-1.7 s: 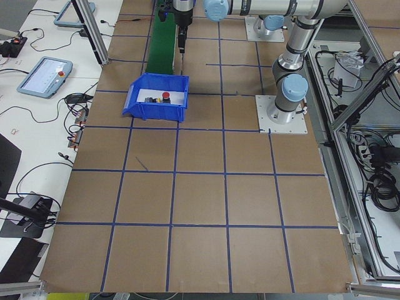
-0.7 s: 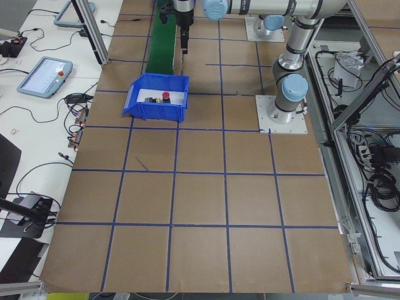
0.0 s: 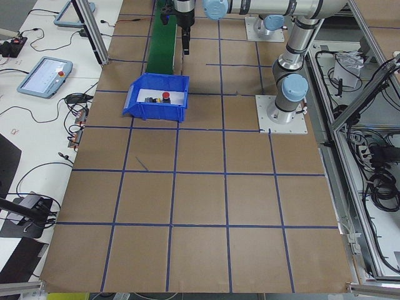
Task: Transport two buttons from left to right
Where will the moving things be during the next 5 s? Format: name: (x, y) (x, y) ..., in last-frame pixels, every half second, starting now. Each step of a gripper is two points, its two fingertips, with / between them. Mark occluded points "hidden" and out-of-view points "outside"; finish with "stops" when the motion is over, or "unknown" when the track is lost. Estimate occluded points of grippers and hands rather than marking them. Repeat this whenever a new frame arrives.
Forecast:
red push button: (166, 98) (166, 98) (166, 98) (166, 98) (166, 98) (166, 98) (166, 98) (166, 98) (164, 89) (159, 74) (156, 61)
robot's left gripper: (187, 55)/(187, 43) (183, 60)/(184, 47) (168, 75)/(168, 62) (166, 87)/(166, 74) (163, 94)/(163, 81) (164, 98)/(163, 86) (166, 100)/(166, 88) (168, 100)/(168, 92) (163, 96)/(163, 91) (159, 83)/(159, 77) (157, 60)/(158, 55)

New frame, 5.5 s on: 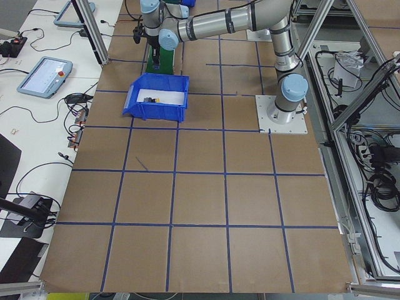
red push button: (156, 64) (157, 65) (158, 64) (158, 64) (158, 62) (159, 61) (159, 60) hidden hidden hidden (159, 52)
robot's left gripper: (157, 63)/(158, 58) (158, 67)/(159, 61) (159, 67)/(159, 62) (158, 67)/(158, 58) (157, 62)/(156, 49) (157, 67)/(155, 54) (153, 83)/(152, 70) (154, 96)/(154, 83) (157, 104)/(156, 91) stops

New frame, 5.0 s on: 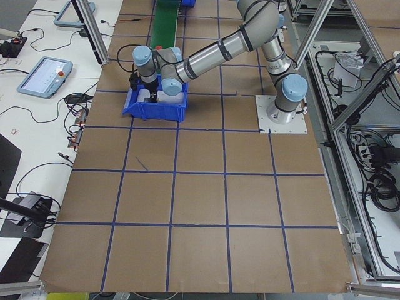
red push button: (159, 52) (160, 50) (160, 49) (160, 48) hidden hidden hidden (161, 42) (161, 41) stops
yellow push button: (152, 101) (152, 100) (151, 100) (152, 97) (154, 90) (159, 81) (167, 69) (175, 57) (177, 53) (178, 49) (175, 41)
robot's left gripper: (157, 105)/(156, 92) (156, 106)/(156, 94) (157, 104)/(157, 97) (155, 102)/(155, 97) (157, 97)/(157, 91) (164, 83)/(164, 77) (171, 71)/(172, 65) (180, 62)/(180, 56) (184, 57)/(184, 52) (184, 56)/(184, 51) (183, 48)/(184, 43)

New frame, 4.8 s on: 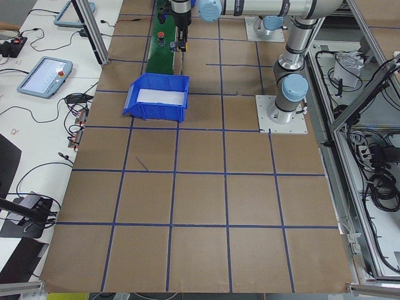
yellow push button: (179, 46) (168, 31) (167, 35) (166, 43) (166, 49) (164, 54) (162, 58) (161, 61) stops
robot's left gripper: (184, 52)/(185, 46) (174, 39)/(175, 33) (167, 42)/(168, 37) (167, 52)/(168, 46) (171, 55)/(172, 50) (168, 57)/(168, 52) (167, 63)/(167, 58) (164, 65)/(165, 61) (164, 68)/(164, 63) (163, 67)/(164, 55) (171, 59)/(173, 48)
robot's right gripper: outside outside outside outside outside outside (172, 10)/(173, 1) (168, 23)/(169, 15) (165, 28)/(166, 20) (160, 29)/(161, 20) (160, 26)/(161, 19)

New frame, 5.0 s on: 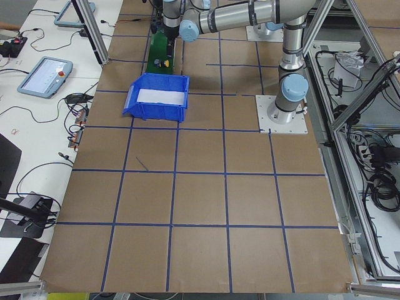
yellow push button: (162, 63) (162, 62) (162, 60) (162, 59) (162, 57) (163, 56) (163, 54) (163, 53) (163, 51) (164, 49) (164, 48)
robot's left gripper: (170, 59)/(172, 48) (191, 58)/(192, 46) (197, 51)/(197, 38) (195, 48)/(196, 35) (187, 55)/(188, 43) (187, 56)/(188, 44) (189, 54)/(190, 42) (190, 54)/(191, 43) (191, 54)/(191, 43) (194, 49)/(195, 37) (202, 43)/(202, 31)
robot's right gripper: (160, 27)/(161, 19) (163, 22)/(164, 19) (165, 6)/(165, 2) outside outside outside outside outside outside outside outside

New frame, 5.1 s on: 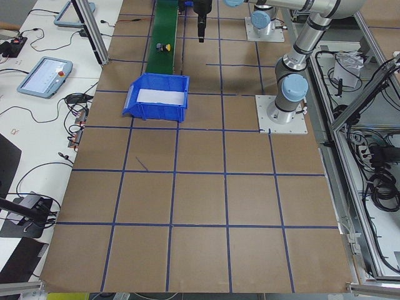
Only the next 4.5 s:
yellow push button: (164, 47) (164, 46) (164, 44) (164, 43) (164, 41) (164, 40) (165, 38) (165, 37) stops
robot's left gripper: (201, 43)/(202, 30) (194, 51)/(195, 38) (197, 56)/(196, 43) (196, 56)/(196, 43) (196, 54)/(196, 42) stops
robot's right gripper: outside outside outside outside outside outside (173, 9)/(175, 1) (165, 21)/(168, 12) (161, 28)/(165, 20) (159, 33)/(163, 25)

